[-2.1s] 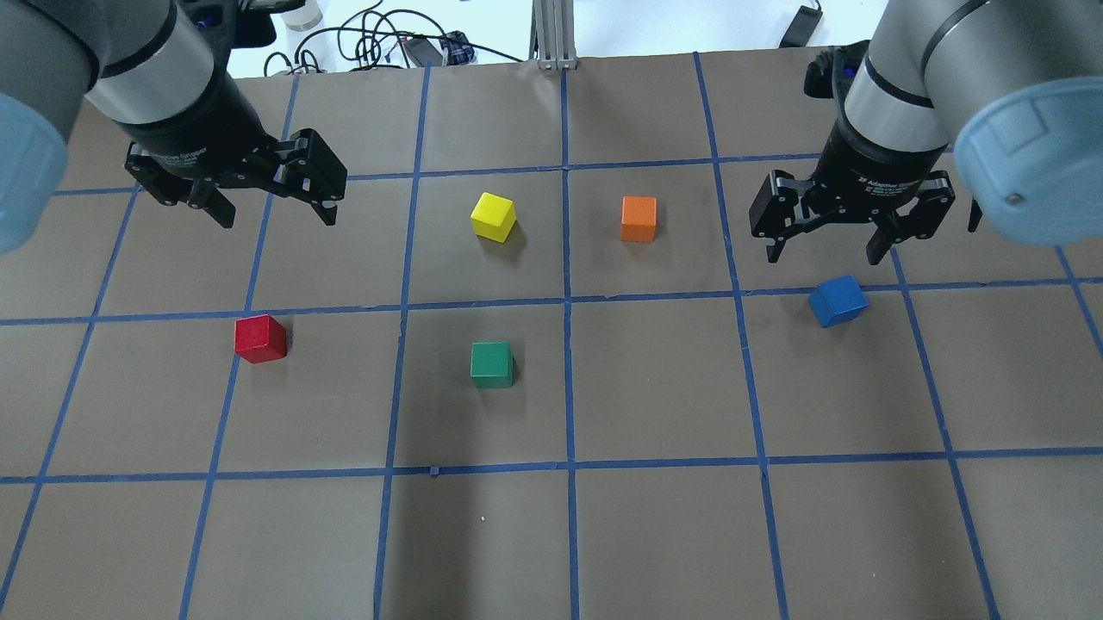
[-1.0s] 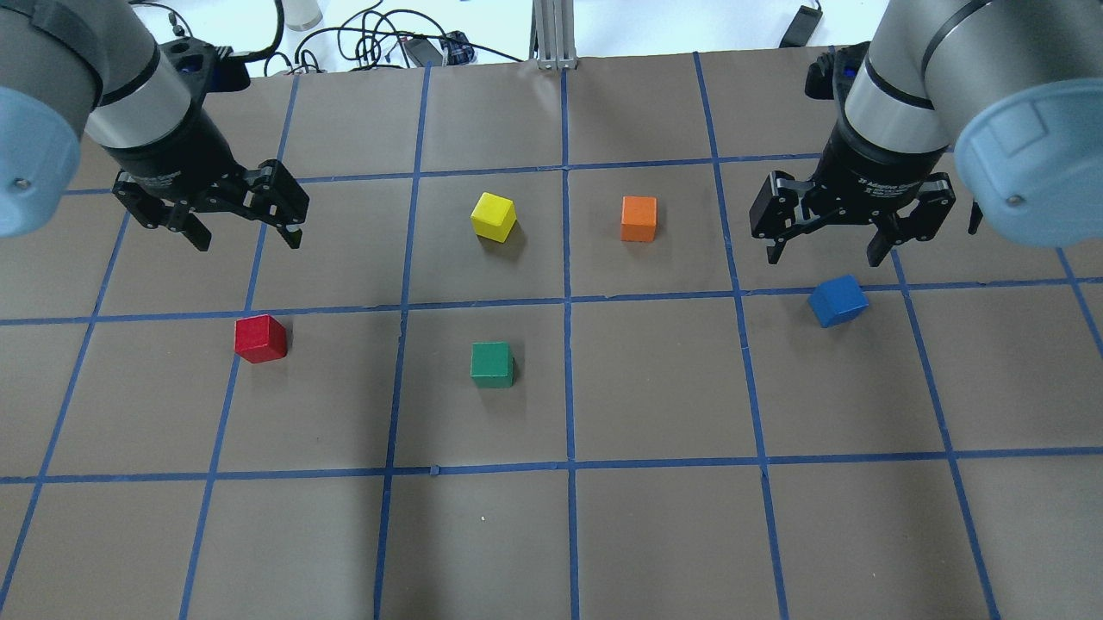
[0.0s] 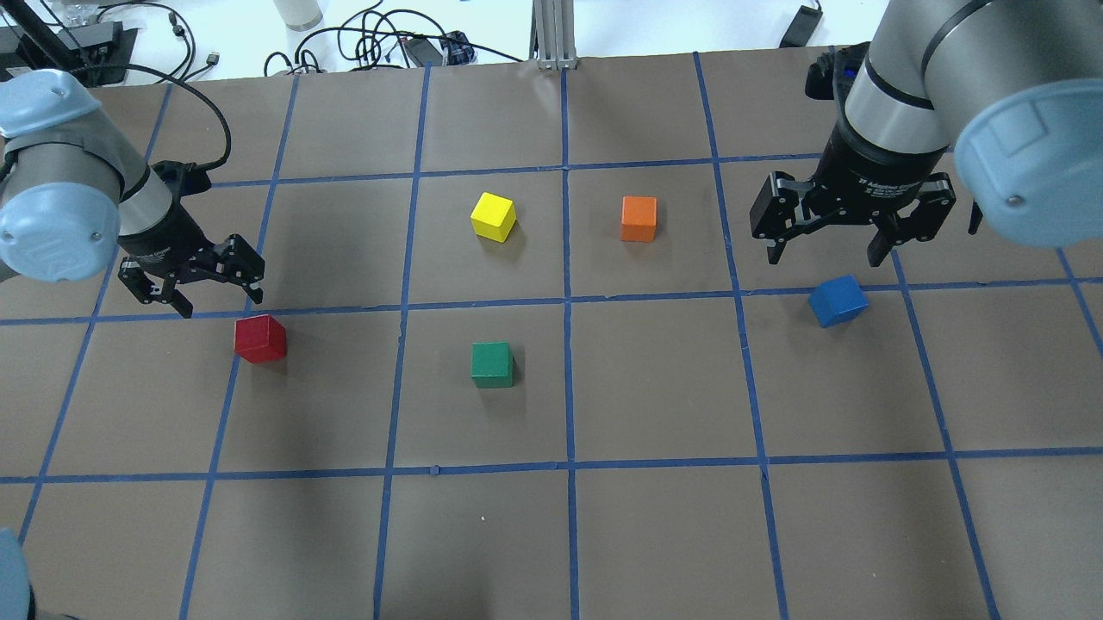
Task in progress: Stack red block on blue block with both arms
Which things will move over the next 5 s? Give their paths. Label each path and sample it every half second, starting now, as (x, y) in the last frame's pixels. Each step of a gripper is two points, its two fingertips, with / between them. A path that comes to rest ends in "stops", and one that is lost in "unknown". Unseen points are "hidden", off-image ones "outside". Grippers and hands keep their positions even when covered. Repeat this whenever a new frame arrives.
red block: (260, 339) (260, 339) (260, 337) (257, 314) (356, 304) (456, 295) (537, 284) (552, 282) (563, 285) stops
robot's left gripper: (192, 314)/(257, 300) (213, 334)/(273, 320) (230, 346)/(276, 338) (238, 320)/(273, 316) (318, 280)/(354, 282) (455, 278)/(493, 280) (517, 288)/(553, 287) (542, 286)/(577, 286) (531, 273)/(592, 273) (419, 224)/(488, 226) (291, 210)/(371, 209)
robot's right gripper: (775, 256)/(867, 259) (775, 255)/(867, 258) (775, 257)/(867, 259) (775, 258)/(867, 261) (776, 259)/(868, 261) (776, 258)/(868, 260) (791, 259)/(884, 258) (790, 262)/(882, 262) (788, 267)/(879, 268) (779, 258)/(868, 258) (691, 224)/(769, 217)

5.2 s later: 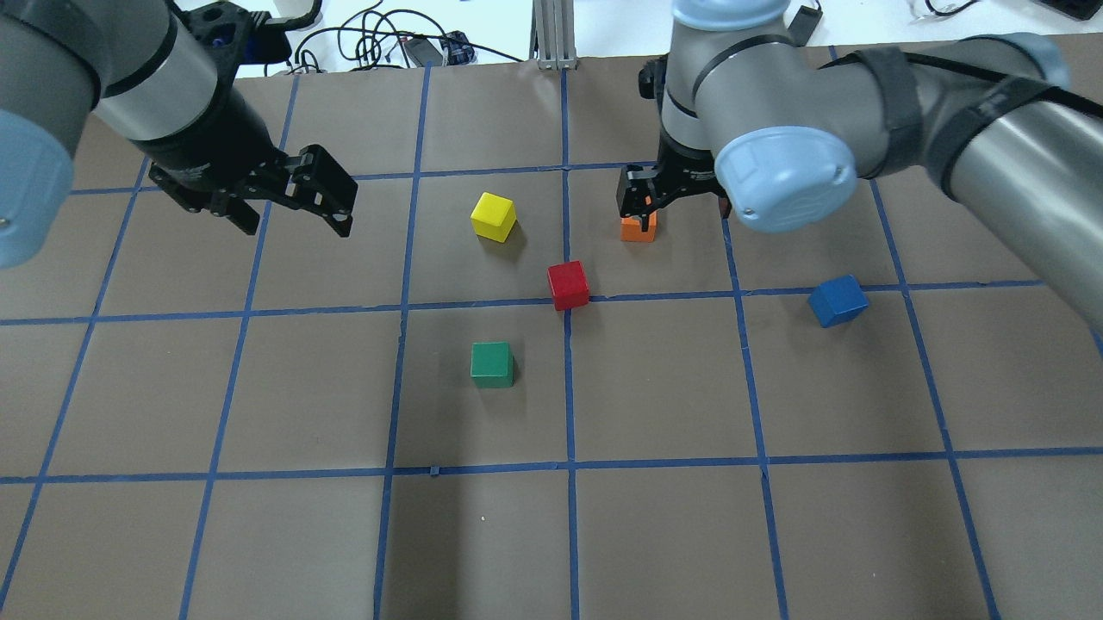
red block: (569, 286) (569, 286) (569, 286) (569, 286) (569, 286) (570, 283) (585, 268) (661, 243) (765, 250) (836, 272) (863, 284)
robot's left gripper: (262, 228)/(347, 228) (237, 246)/(326, 245) (236, 241)/(326, 235) (235, 226)/(325, 220) stops
robot's right gripper: (649, 224)/(722, 213) (580, 237)/(644, 222) (553, 264)/(613, 250) (546, 281)/(603, 267) (542, 289)/(599, 275) (551, 287)/(588, 279) (560, 270)/(596, 262) (644, 237)/(684, 234) (748, 242)/(788, 239) (831, 271)/(868, 263) (844, 282)/(880, 273)

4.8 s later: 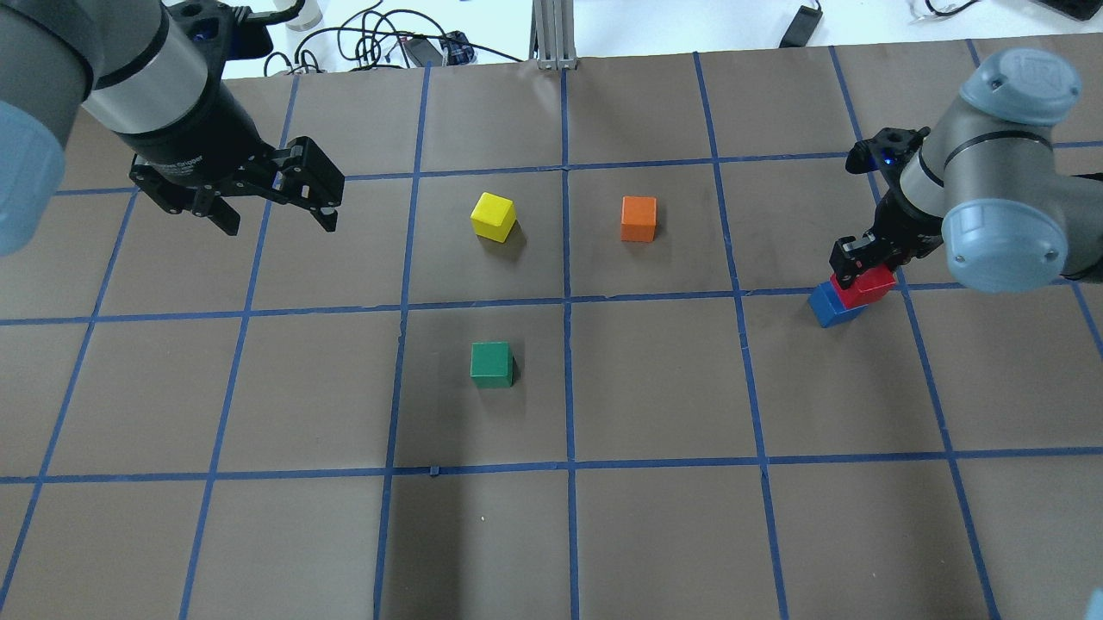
robot's right gripper: (844, 281)/(880, 272) (842, 281)/(878, 272) (839, 282)/(875, 273) (838, 283)/(874, 274) (836, 283)/(877, 273) (835, 280)/(885, 268) (851, 270)/(922, 258) (849, 256)/(935, 259) (772, 267)/(860, 269) (767, 245)/(860, 247) (766, 246)/(860, 251)

